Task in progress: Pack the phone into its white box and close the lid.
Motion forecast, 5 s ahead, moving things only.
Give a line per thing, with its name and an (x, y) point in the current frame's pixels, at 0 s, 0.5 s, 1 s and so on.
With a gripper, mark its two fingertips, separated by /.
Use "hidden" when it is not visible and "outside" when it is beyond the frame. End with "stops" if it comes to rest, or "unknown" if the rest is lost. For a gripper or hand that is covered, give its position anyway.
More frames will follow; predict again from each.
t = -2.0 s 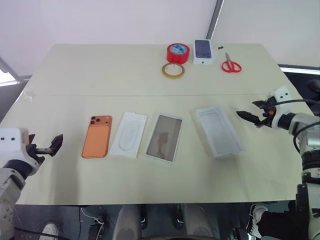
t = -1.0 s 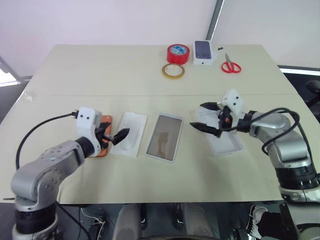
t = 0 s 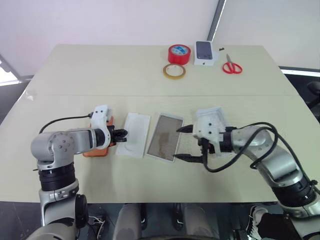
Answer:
orange phone: (97, 136) (97, 136) (97, 136) (97, 136) (97, 136) (97, 136) (97, 136) (97, 136) (98, 137) (103, 137) (108, 137)
white moulded insert tray: (134, 135) (130, 128) (125, 113) (130, 114) (143, 123) (151, 131) (150, 134) stops
white box base with brown interior: (165, 137) (167, 137) (158, 133) (154, 131) (153, 133) (152, 134) stops
left gripper: (128, 132)/(126, 135) (124, 126)/(122, 129) (118, 112)/(117, 114) (122, 113)/(122, 116) (135, 121)/(135, 127) (143, 123)/(137, 130) (130, 118)/(116, 118) (116, 137)/(101, 128) (108, 135)/(91, 130) (110, 137)/(95, 136) (113, 140)/(98, 142)
right gripper: (173, 155)/(176, 131) (166, 160)/(169, 149) (159, 158)/(161, 153) (162, 151)/(164, 144) (170, 145)/(172, 133) (172, 136)/(173, 124) (156, 123)/(157, 121) (146, 125)/(147, 123) (142, 129)/(143, 127) (128, 137)/(129, 135) (114, 145)/(115, 143)

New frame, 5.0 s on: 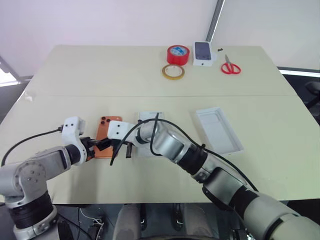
orange phone: (108, 137) (108, 134) (106, 135) (108, 134) (126, 125) (148, 131) (150, 131) (151, 131) (150, 133) stops
left gripper: (113, 140)/(98, 142) (113, 141)/(102, 142) (111, 134)/(102, 142) (111, 134)/(106, 138) (127, 125)/(124, 129) (149, 130)/(146, 134) (152, 129)/(148, 134) (155, 128)/(150, 134) (155, 127)/(141, 134) (140, 125)/(127, 128) (133, 129)/(130, 131)
right gripper: (114, 145)/(115, 143) (114, 145)/(115, 143) (113, 146)/(114, 144) (117, 142)/(118, 140) (141, 135)/(142, 133) (163, 133)/(163, 131) (166, 132)/(167, 130) (169, 131)/(170, 130) (170, 130)/(171, 129) (173, 127)/(174, 125) (169, 130)/(170, 128)

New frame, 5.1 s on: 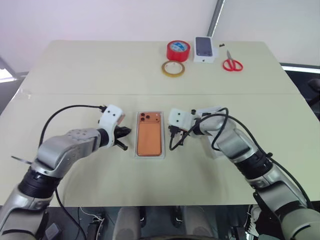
orange phone: (150, 134) (172, 137) (189, 141) (198, 144) stops
white box base with brown interior: (150, 134) (172, 138) (189, 142) (198, 144) stops
white box lid with orange phone picture: (219, 131) (224, 133) (229, 134) (232, 134) (232, 132) (231, 131) (222, 129) (182, 121) (159, 126) (177, 131) (187, 132)
left gripper: (131, 130)/(130, 131) (158, 133)/(157, 135) (175, 137)/(174, 138) (183, 140)/(182, 141) (168, 141)/(167, 142) (151, 151)/(150, 152) (152, 148)/(151, 150) (140, 132)/(139, 134) (142, 126)/(141, 128) (171, 128)/(170, 130) (180, 129)/(179, 130)
right gripper: (169, 130)/(169, 128) (186, 137)/(187, 135) (203, 140)/(204, 138) (212, 142)/(212, 139) (217, 141)/(222, 135) (216, 140)/(224, 134) (211, 135)/(214, 135) (176, 124)/(180, 125) (153, 122)/(158, 125) (177, 117)/(182, 120) (211, 116)/(213, 117)

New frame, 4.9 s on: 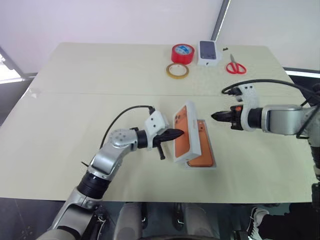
white box lid with orange phone picture: (187, 132) (189, 134) (187, 139) (184, 139) (182, 139) (187, 139) (197, 141) (201, 142) stops
left gripper: (184, 131)/(183, 133) (163, 117)/(162, 119) (162, 120)/(161, 122) (164, 124)/(163, 126) (163, 128)/(162, 130) (171, 136)/(170, 137) (180, 141)/(179, 142) (183, 143)/(182, 143) (183, 143)/(182, 145) stops
right gripper: (211, 116)/(214, 118) (210, 116)/(213, 115) (207, 120)/(209, 119) (203, 126)/(205, 125) (201, 131)/(202, 130) (203, 131)/(205, 129) (211, 134)/(212, 132) (214, 138)/(215, 136) (214, 140)/(215, 137) (216, 147)/(217, 145) (217, 154)/(218, 152)

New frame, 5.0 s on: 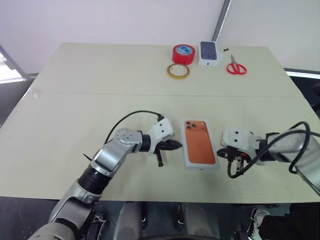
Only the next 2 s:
left gripper: (182, 145)/(181, 146) (186, 127)/(186, 128) (190, 136)/(189, 137) (189, 140)/(188, 141) (189, 143)/(187, 143)
right gripper: (217, 154)/(218, 152) (214, 167)/(215, 166) (211, 168)/(212, 167) (212, 165)/(213, 164) (210, 175)/(211, 173)

